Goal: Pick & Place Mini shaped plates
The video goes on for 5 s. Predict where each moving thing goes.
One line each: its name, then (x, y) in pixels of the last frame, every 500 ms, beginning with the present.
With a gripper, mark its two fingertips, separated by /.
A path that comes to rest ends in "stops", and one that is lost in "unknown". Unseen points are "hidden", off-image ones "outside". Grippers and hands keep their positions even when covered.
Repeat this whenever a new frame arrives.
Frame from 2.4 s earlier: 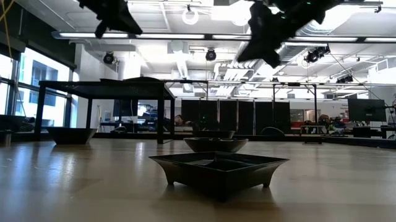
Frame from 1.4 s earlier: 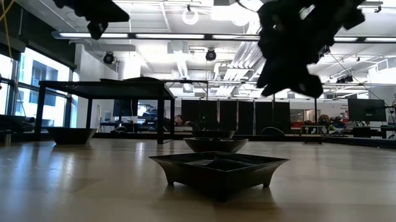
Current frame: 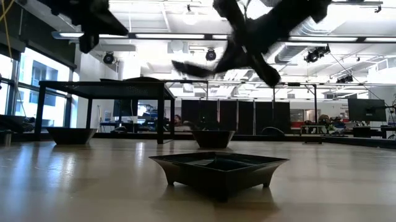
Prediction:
black teardrop-shaped mini dish: (192, 70) (186, 30) (184, 20) (173, 23) (153, 53) (147, 71) (144, 76) (140, 79) stops
robot's left gripper: (129, 35)/(129, 34) (159, 25)/(162, 19) (170, 21)/(172, 19) (157, 17)/(157, 17) (145, 49)/(145, 49) (147, 68)/(147, 68) (143, 74)/(143, 74) (146, 73)/(145, 72) (146, 40)/(146, 40) (110, 52)/(110, 52) (75, 92)/(75, 92)
robot's right gripper: (210, 72)/(211, 72) (202, 28)/(202, 28) (198, 20)/(199, 21) (198, 16)/(203, 19) (198, 20)/(202, 23) (198, 21)/(201, 23) (199, 21)/(201, 23) (199, 22)/(202, 24) (222, 38)/(222, 38) (247, 40)/(247, 40) (249, 39)/(249, 39)

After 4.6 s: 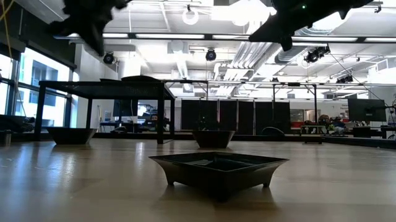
black square mini dish: (71, 136) (71, 136) (71, 136) (74, 135) (78, 133) (90, 103) (120, 45) (120, 47) (120, 64) (119, 77) (119, 81)
robot's left gripper: (103, 58)/(103, 58) (73, 96)/(73, 96) (60, 112)/(63, 111) (48, 127)/(60, 127) (57, 136)/(58, 136) (68, 105)/(68, 105) (108, 30)/(108, 30) (106, 43)/(106, 43) (108, 59)/(108, 59) (110, 72)/(110, 72) (106, 72)/(111, 71)

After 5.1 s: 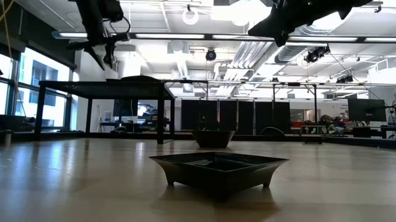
small shallow black square plate: hidden hidden hidden hidden hidden hidden (331, 81) (296, 62) (253, 39) (209, 16) (192, 33)
robot's left gripper: (105, 70)/(112, 68) (138, 46)/(138, 45) (150, 32)/(150, 32) (139, 29)/(139, 29) (137, 32)/(137, 32) (137, 33)/(137, 33) (138, 29)/(138, 29) (151, 36)/(152, 33) (176, 23)/(179, 17) (194, 21)/(198, 15) (199, 20)/(200, 18)
robot's right gripper: (248, 33)/(248, 33) (254, 41)/(254, 41) (326, 70)/(324, 72) outside/(395, 118) outside outside (345, 90)/(344, 90) (228, 40)/(228, 40) (221, 20)/(221, 20) (218, 13)/(218, 13) (217, 12)/(217, 12)

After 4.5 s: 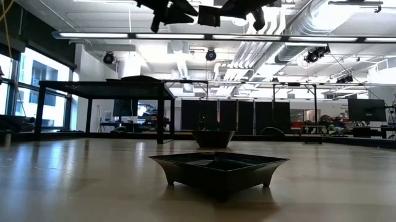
small shallow black square plate: (209, 16) (192, 33) (175, 50) (158, 67) (153, 81) hidden hidden hidden hidden hidden hidden
robot's left gripper: (194, 21)/(198, 15) (199, 20)/(200, 18) (179, 27)/(179, 27) (151, 69)/(151, 69) (151, 84)/(151, 84) (149, 86)/(151, 84) (149, 75)/(152, 73) (162, 57)/(162, 56) (166, 40)/(166, 40) (162, 37)/(162, 37) (161, 41)/(161, 41)
robot's right gripper: (218, 13)/(218, 13) (217, 12)/(217, 12) (216, 10)/(218, 13) (214, 10)/(216, 13) (213, 9)/(215, 12) (213, 9)/(215, 12) (213, 9)/(215, 12) (222, 27)/(222, 27) (296, 48)/(296, 48) outside outside

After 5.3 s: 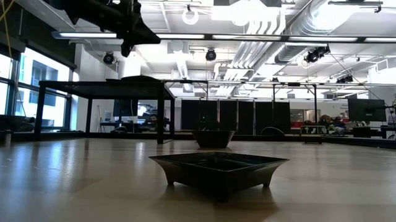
black rounded mini bowl: hidden hidden hidden (258, 81) (173, 129) (160, 142) (158, 146) (158, 146) (161, 145) (166, 145) (169, 143)
robot's left gripper: (161, 41)/(161, 41) (161, 41)/(161, 41) (161, 41)/(161, 41) (161, 40)/(161, 40) (161, 37)/(161, 37) (159, 40)/(159, 40) (151, 58)/(151, 58) (140, 93)/(142, 91) (117, 123)/(128, 116) (132, 142)/(145, 134) (142, 140)/(142, 139)
robot's right gripper: outside outside outside (274, 99)/(274, 99) (199, 128)/(199, 128) (206, 98)/(210, 105) (229, 77)/(229, 77) (247, 73)/(247, 73) (250, 76)/(249, 76) stops

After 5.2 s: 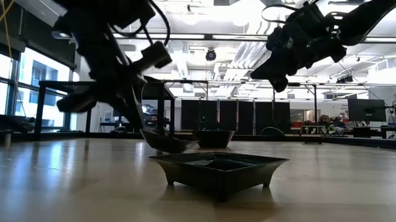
black rounded mini bowl: (169, 142) (172, 73) (151, 60) hidden hidden hidden hidden hidden hidden hidden hidden
robot's left gripper: (143, 129)/(143, 129) (162, 58)/(162, 58) (148, 30)/(148, 30) (139, 43)/(139, 43) (145, 67)/(145, 67) (156, 54)/(156, 54) (136, 43)/(136, 43) (135, 44)/(135, 44) (132, 47)/(132, 47) stops
robot's right gripper: (250, 76)/(250, 76) (249, 74)/(249, 74) (249, 73)/(249, 73) (245, 66)/(245, 66) (245, 68)/(245, 68) (244, 69)/(244, 69) (246, 83)/(247, 84) (288, 115)/(298, 117) (298, 129)/(308, 130) (300, 134)/(306, 134) (302, 139)/(307, 138)

